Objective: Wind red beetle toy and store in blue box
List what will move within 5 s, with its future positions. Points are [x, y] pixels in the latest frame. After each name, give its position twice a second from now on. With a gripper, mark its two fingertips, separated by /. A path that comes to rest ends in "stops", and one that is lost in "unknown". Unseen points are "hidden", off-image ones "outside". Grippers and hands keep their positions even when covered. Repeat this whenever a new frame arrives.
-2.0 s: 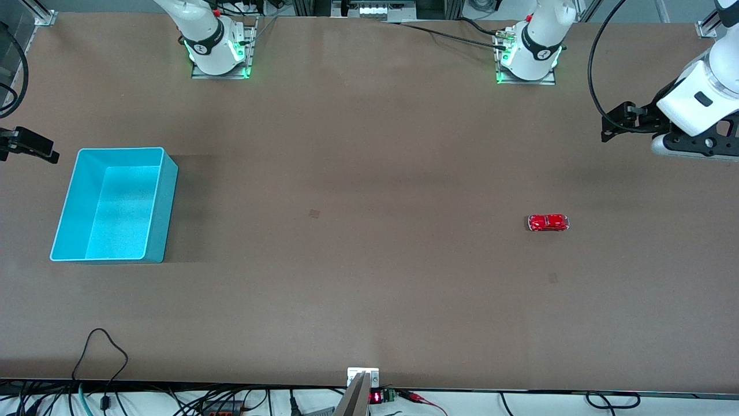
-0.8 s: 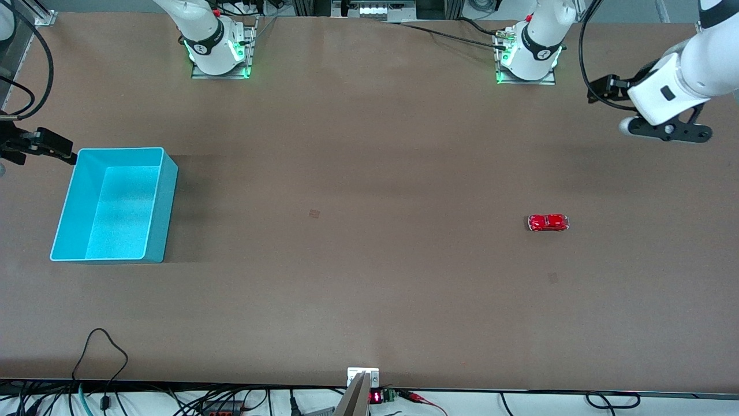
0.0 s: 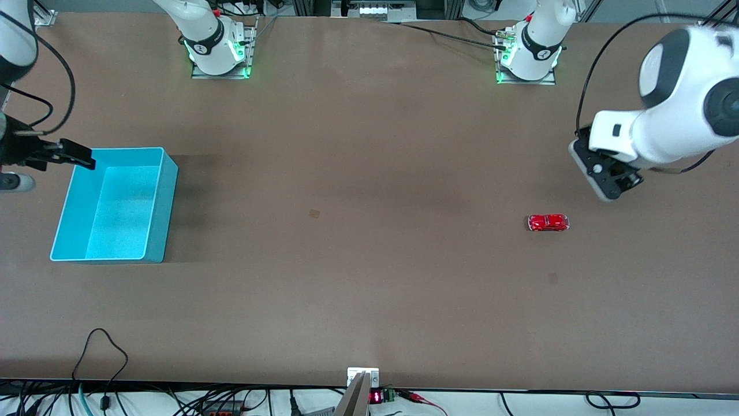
red beetle toy car: [547, 222] [547, 222] [547, 222] [549, 222] [553, 223] [556, 223] [584, 224] [570, 224] [501, 224] [378, 222] [263, 220]
robot's left gripper: [579, 148]/[601, 180] [574, 197]/[583, 229] [559, 202]/[566, 233] [550, 211]/[554, 229] [551, 214]/[553, 227] [559, 215]/[561, 227] [591, 216]/[593, 229] [596, 215]/[600, 233] [597, 204]/[603, 236] [592, 194]/[604, 228] [579, 181]/[603, 214]

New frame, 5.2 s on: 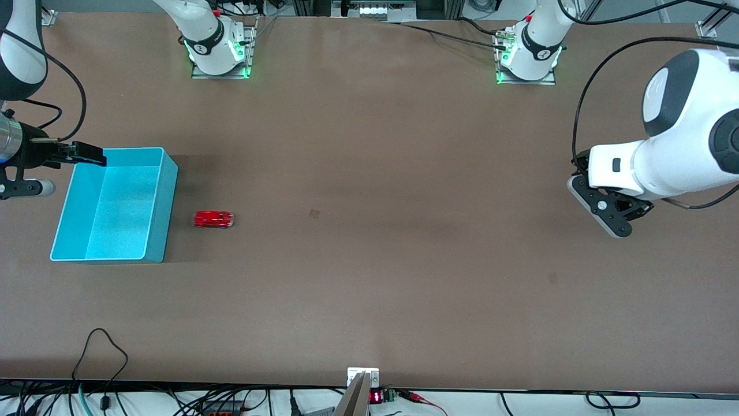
red beetle toy car: [214, 218] [192, 218] stops
robot's left gripper: [578, 174]/[608, 205] [588, 168]/[629, 191] [606, 150]/[654, 151] [616, 145]/[662, 144] [608, 143]/[656, 147] stops
robot's right gripper: [61, 164]/[103, 162] [61, 164]/[103, 162] [64, 160]/[105, 158] [72, 159]/[111, 152] [102, 183]/[132, 160] [144, 214]/[156, 183] [175, 232]/[182, 202] [187, 234]/[192, 205] [192, 231]/[197, 204] [196, 226]/[199, 212] [201, 228]/[208, 214]

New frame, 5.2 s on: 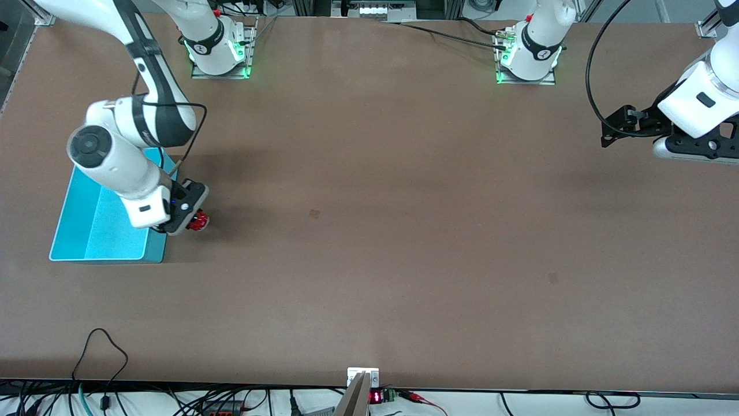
red beetle toy car: [189, 215] [132, 198] [103, 183] [117, 182] [127, 183] stops
robot's right gripper: [185, 226]/[196, 212] [111, 210]/[129, 201] [98, 189]/[116, 186] [113, 184]/[130, 184] [121, 188]/[136, 189] [122, 189]/[137, 189] [117, 187]/[143, 188] [93, 193]/[126, 194] [60, 195]/[100, 194] [55, 181]/[100, 179] [65, 176]/[108, 175]

